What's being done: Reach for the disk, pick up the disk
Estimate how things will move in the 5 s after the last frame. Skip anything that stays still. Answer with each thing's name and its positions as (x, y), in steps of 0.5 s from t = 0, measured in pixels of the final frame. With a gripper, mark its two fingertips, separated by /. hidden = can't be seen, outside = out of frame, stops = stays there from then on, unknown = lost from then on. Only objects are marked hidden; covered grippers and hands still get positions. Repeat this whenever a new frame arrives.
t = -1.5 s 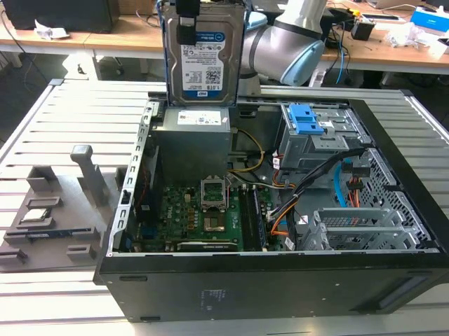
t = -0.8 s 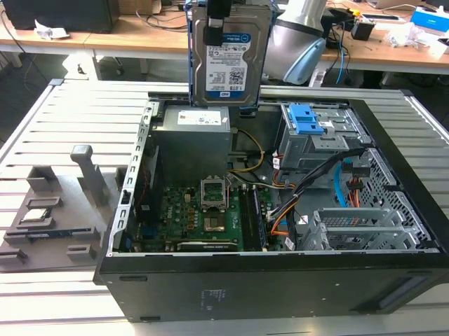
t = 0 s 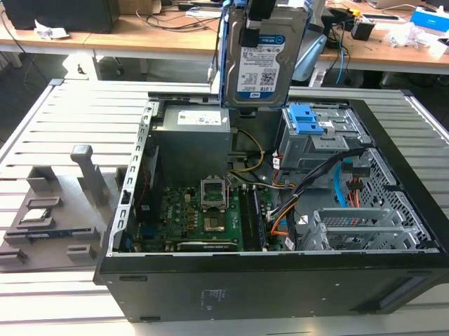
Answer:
hard disk in blue caddy: (261, 56) (278, 57) (295, 57) (309, 58) (316, 59) (319, 62) (322, 67) (327, 75) (332, 83) (337, 93) (344, 104)
gripper: (246, 32)/(249, 40) (263, 33)/(267, 41) (281, 34)/(286, 42) (298, 35)/(304, 43) (305, 35)/(311, 43) (307, 38)/(313, 46) (311, 44)/(318, 53) (316, 52)/(323, 61) (320, 60)/(328, 70) (324, 66)/(332, 77) (330, 76)/(339, 88)

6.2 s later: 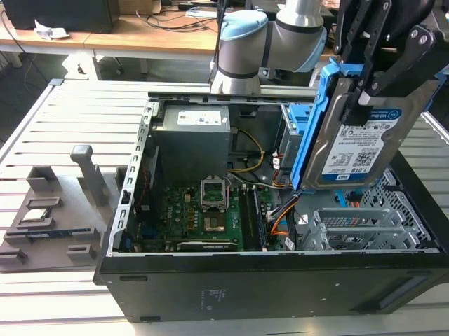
hard disk in blue caddy: (360, 130) (365, 141) (370, 150) (375, 160) (382, 174) (387, 183) (380, 173) (378, 167) (387, 173) (394, 179) (396, 176)
gripper: (345, 102)/(357, 117) (350, 110)/(363, 126) (356, 120)/(369, 137) (361, 129)/(375, 148) (368, 141)/(384, 162) (373, 149)/(390, 171) (366, 136)/(379, 158) (366, 139)/(377, 160) (380, 145)/(392, 167) (387, 151)/(399, 172) (389, 149)/(401, 169)

